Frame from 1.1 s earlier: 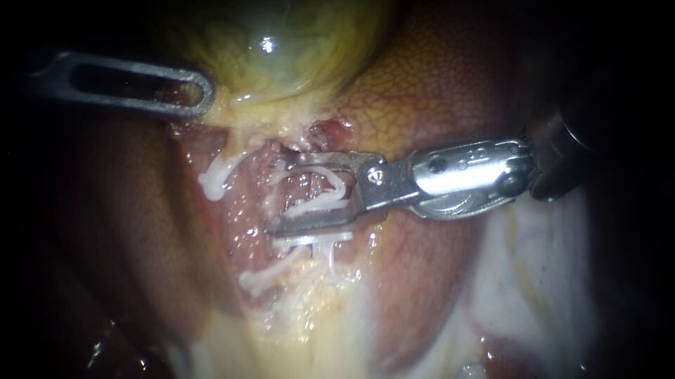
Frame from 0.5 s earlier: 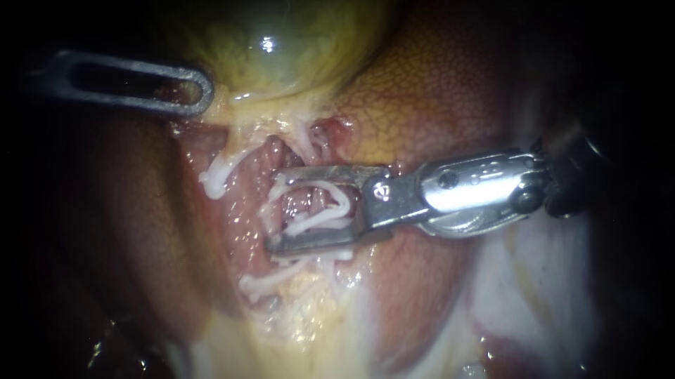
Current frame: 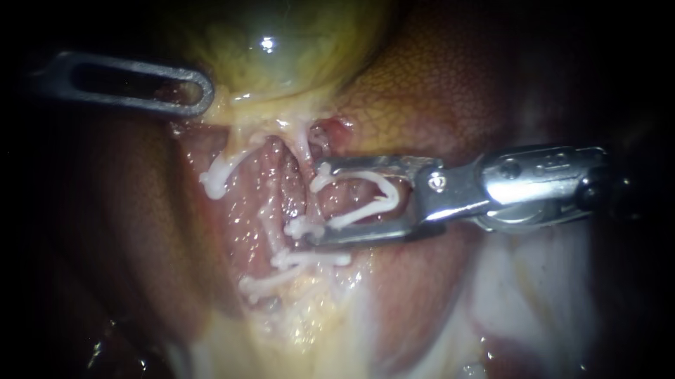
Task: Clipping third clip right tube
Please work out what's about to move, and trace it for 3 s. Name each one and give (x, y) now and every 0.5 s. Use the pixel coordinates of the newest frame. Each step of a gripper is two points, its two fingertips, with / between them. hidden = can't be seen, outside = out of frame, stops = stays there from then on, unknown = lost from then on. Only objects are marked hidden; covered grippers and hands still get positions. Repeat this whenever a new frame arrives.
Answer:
white surgical clip: (360, 196) (344, 190) (329, 184) (311, 175) (309, 170) (304, 164) (298, 155)
right gripper: (320, 163)/(309, 241) (306, 160)/(296, 231) (293, 157)/(284, 220) (275, 147)/(263, 208) (269, 142)/(260, 205) (262, 143)/(255, 193) (253, 142)/(247, 173)

